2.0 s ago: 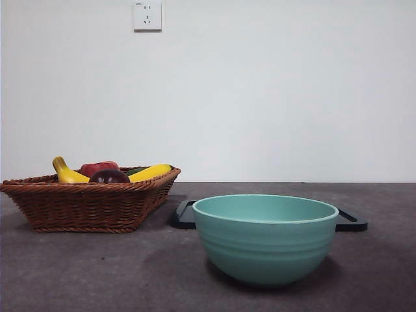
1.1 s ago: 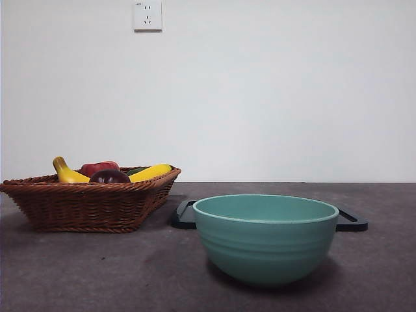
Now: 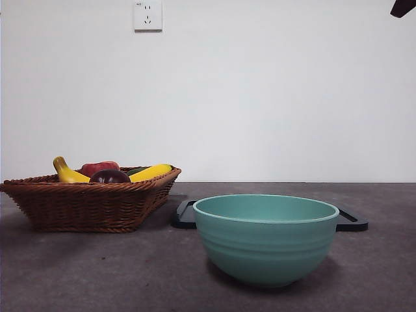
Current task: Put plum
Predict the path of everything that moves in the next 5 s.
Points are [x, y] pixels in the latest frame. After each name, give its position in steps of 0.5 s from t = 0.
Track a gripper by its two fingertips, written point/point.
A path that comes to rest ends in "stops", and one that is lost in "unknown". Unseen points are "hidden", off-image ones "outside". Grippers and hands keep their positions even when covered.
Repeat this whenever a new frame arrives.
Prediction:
dark purple plum: [109, 188] [109, 188] [109, 188] [109, 188] [109, 188] [109, 187] [120, 135] [199, 65] [245, 182] [261, 225] [265, 226]
left gripper: outside outside [80, 117]/[126, 105] [86, 179]/[131, 177] [92, 186]/[132, 184] [94, 187]/[126, 185] [99, 134]/[131, 131] [170, 74]/[212, 54] [214, 184]/[261, 182] [232, 198]/[279, 199] [230, 138]/[280, 126]

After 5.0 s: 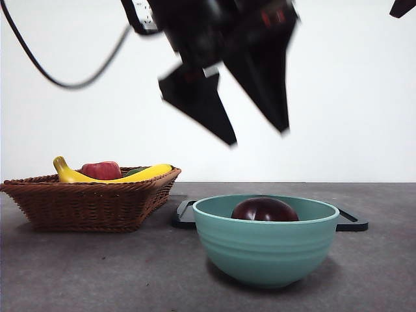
dark purple plum: [265, 226] [265, 226] [265, 226] [265, 226] [265, 226] [265, 226] [265, 225] [265, 216] [260, 195] [256, 188] [255, 189]
teal bowl: [266, 239] [266, 239] [266, 239] [266, 239] [266, 239] [266, 239] [266, 238] [266, 227] [260, 202] [257, 194] [257, 196]
left gripper: [233, 144]/[285, 133] [138, 58]/[178, 25] [75, 81]/[111, 35] [77, 93]/[110, 37] [79, 99]/[110, 37] [80, 98]/[112, 36] stops
right gripper: [391, 14]/[397, 18] [391, 14]/[397, 18] [376, 32]/[389, 42] [336, 82]/[368, 107] [301, 158]/[336, 175] [290, 203]/[315, 206] [297, 209]/[308, 208] [298, 203]/[306, 201] [290, 187]/[297, 185] [285, 164]/[297, 165] [308, 64]/[326, 72]

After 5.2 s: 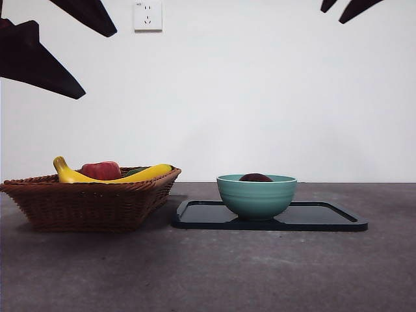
dark purple plum: [255, 189] [255, 189] [255, 189] [255, 189] [255, 189] [255, 189] [255, 189] [255, 189] [256, 175] [248, 105] [175, 10]
left gripper: [82, 96]/[114, 34] [82, 96]/[114, 34] [105, 73]/[135, 19] [152, 49]/[182, 9] [219, 84]/[252, 63] [237, 148]/[270, 142] [243, 174]/[275, 173] [246, 186]/[276, 186] [245, 172]/[272, 171] [232, 100]/[261, 97] [157, 6]/[185, 0]
right gripper: [323, 11]/[341, 22] [359, 33]/[378, 50] [369, 40]/[387, 58] [369, 40]/[387, 58] [369, 40]/[387, 58] [370, 40]/[388, 59] [372, 40]/[389, 60] [371, 40]/[389, 60] [371, 40]/[389, 60] [372, 37]/[390, 57] [376, 23]/[394, 44]

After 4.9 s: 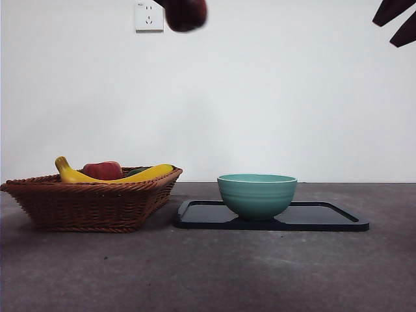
dark purple plum: [186, 12] [135, 2] [118, 82] [101, 158] [96, 188] stops
left gripper: [168, 8]/[196, 0] [114, 1]/[147, 1] [99, 76]/[134, 75] [85, 154]/[118, 156] [81, 184]/[114, 186] [77, 171]/[117, 172] [79, 116]/[118, 106] [60, 52]/[94, 3] [42, 60]/[73, 2] stops
right gripper: [376, 24]/[393, 45] [378, 18]/[396, 39] [380, 19]/[397, 40] [380, 19]/[397, 40] [380, 19]/[397, 40] [380, 19]/[397, 40] [380, 19]/[397, 40] [380, 19]/[397, 40] [376, 21]/[393, 42] [321, 53]/[348, 72] [291, 129]/[315, 139]

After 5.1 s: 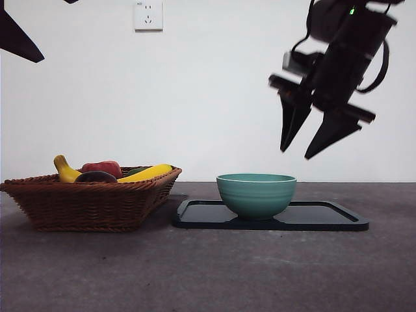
teal bowl: [256, 196] [256, 195] [260, 176] [286, 75] [290, 133] [282, 219] [278, 237] stops
right gripper: [283, 151]/[306, 159] [282, 183]/[297, 189] [291, 162]/[297, 161] [325, 59]/[334, 60] [328, 110]/[339, 108] [317, 196]/[329, 193] [310, 214]/[327, 212] [300, 172]/[330, 176] [304, 57]/[331, 76] [327, 12]/[351, 45] [327, 12]/[351, 44]

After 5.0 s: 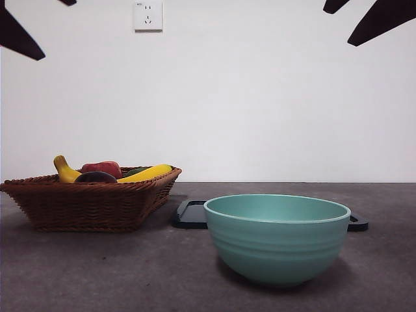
left gripper: [42, 58]/[73, 4] [52, 39]/[61, 27] [54, 36]/[59, 31] [51, 21]/[56, 15] outside outside outside outside outside outside outside
right gripper: [327, 12]/[351, 44] [335, 24]/[343, 33] stops

